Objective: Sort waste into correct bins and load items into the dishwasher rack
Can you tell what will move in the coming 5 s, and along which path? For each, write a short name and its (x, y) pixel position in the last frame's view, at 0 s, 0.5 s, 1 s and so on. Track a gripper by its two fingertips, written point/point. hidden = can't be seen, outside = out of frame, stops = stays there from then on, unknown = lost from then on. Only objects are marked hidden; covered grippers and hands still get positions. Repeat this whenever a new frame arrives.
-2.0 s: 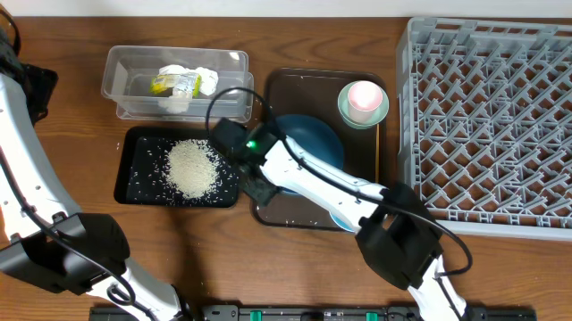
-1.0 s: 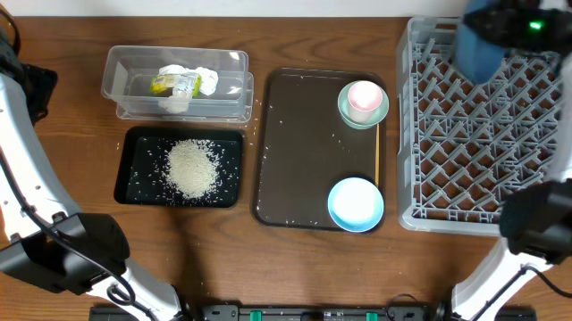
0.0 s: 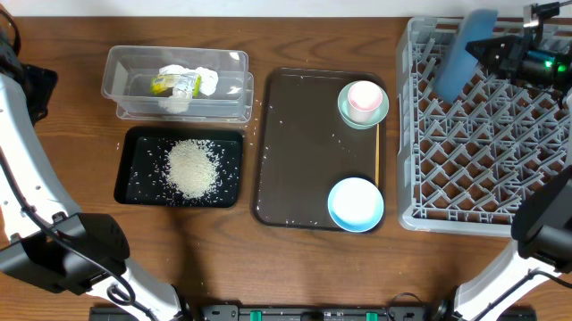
large dark blue bowl: (465, 55) (481, 67) (487, 98) (481, 109) stops
right gripper: (467, 47)/(470, 46) (487, 61)/(491, 58) (511, 62)/(518, 47) (474, 55)/(486, 39) (346, 83)/(377, 81) (342, 99)/(374, 90) (343, 102)/(373, 92) (345, 103)/(373, 93) (346, 104)/(374, 94) (354, 96)/(381, 86) (416, 62)/(436, 65)

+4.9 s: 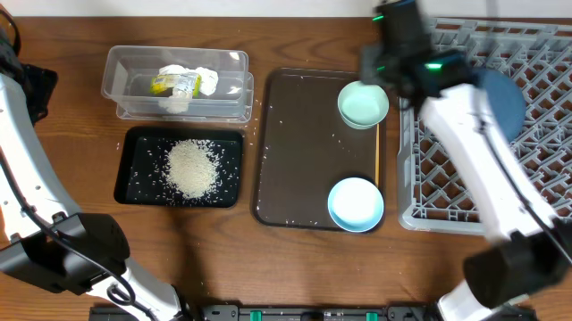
pink cup: hidden (525, 45) (536, 56) (543, 66) (545, 76) (547, 86) (549, 96) (549, 105) (550, 112) stops
right gripper: (375, 71)/(402, 66) (527, 37)/(531, 61) (542, 53)/(545, 73) (552, 67)/(555, 84) (556, 78)/(557, 94) (559, 89)/(558, 103) (561, 95)/(559, 109) outside outside outside (548, 96)/(554, 93)

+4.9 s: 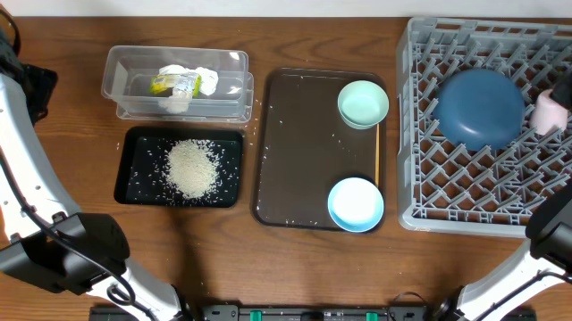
small mint green bowl: (363, 105) (363, 105) (363, 105) (363, 105) (363, 105) (363, 105) (363, 105) (364, 101) (365, 97) (443, 108) (522, 118)
right gripper: (551, 95)/(556, 93) (539, 96)/(545, 93) (550, 110)/(554, 105) (550, 78)/(554, 73) (404, 54)/(422, 55) (331, 103)/(356, 96) (338, 113)/(354, 106) (340, 108)/(351, 103) (342, 103)/(349, 101) (426, 103)/(431, 103) (509, 103)/(513, 106)

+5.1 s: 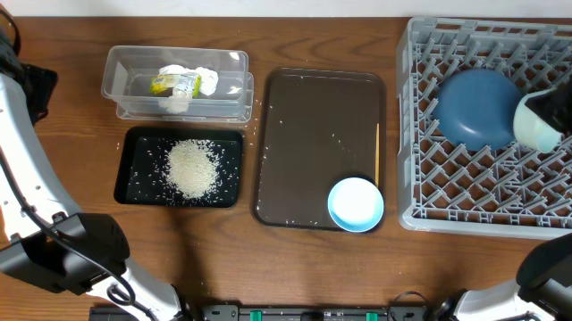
small mint green bowl: (538, 120) (537, 130) (528, 131) (546, 140) (544, 148) (542, 156) (540, 159) (543, 161) (543, 166) stops
right gripper: (525, 103)/(529, 106) (534, 118)/(537, 121) (525, 123)/(529, 127) (540, 143)/(543, 141) (547, 142)/(552, 144) (553, 141)/(560, 147) (542, 144)/(548, 149) (536, 156)/(541, 160) (551, 147)/(557, 154) (543, 146)/(549, 152) (533, 144)/(538, 150)

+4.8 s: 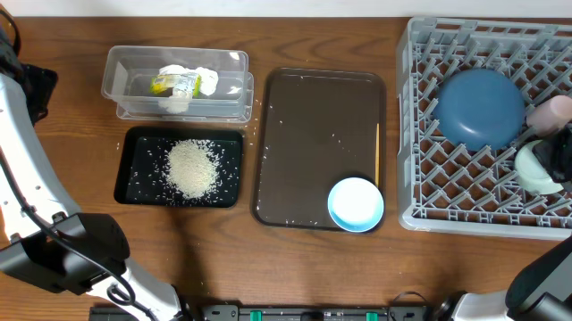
small light blue bowl: (356, 205) (356, 205) (356, 205) (356, 205) (356, 205) (356, 205) (388, 150) (428, 80) (468, 11) (526, 5) (528, 30)
right gripper: (533, 148)/(538, 154) (534, 139)/(539, 144) (534, 130)/(540, 135) (385, 156)/(404, 156) (322, 192)/(346, 185) (322, 209)/(344, 199) (361, 155)/(378, 149) (410, 84)/(421, 83) (459, 12)/(464, 18) (525, 4)/(530, 7) (529, 26)/(533, 29)

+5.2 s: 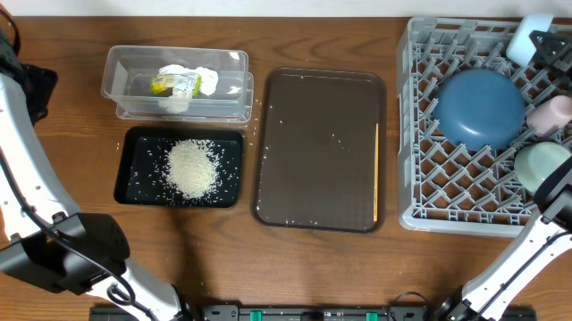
small light blue bowl: (529, 39) (526, 42) (531, 51) (534, 61) (533, 72) stops
right gripper: (530, 35)/(534, 38) (527, 37)/(531, 41) (539, 43)/(542, 47) outside outside outside (517, 71)/(533, 68) (516, 71)/(532, 68) (517, 74)/(527, 71) (524, 73)/(531, 71) (517, 61)/(527, 59)

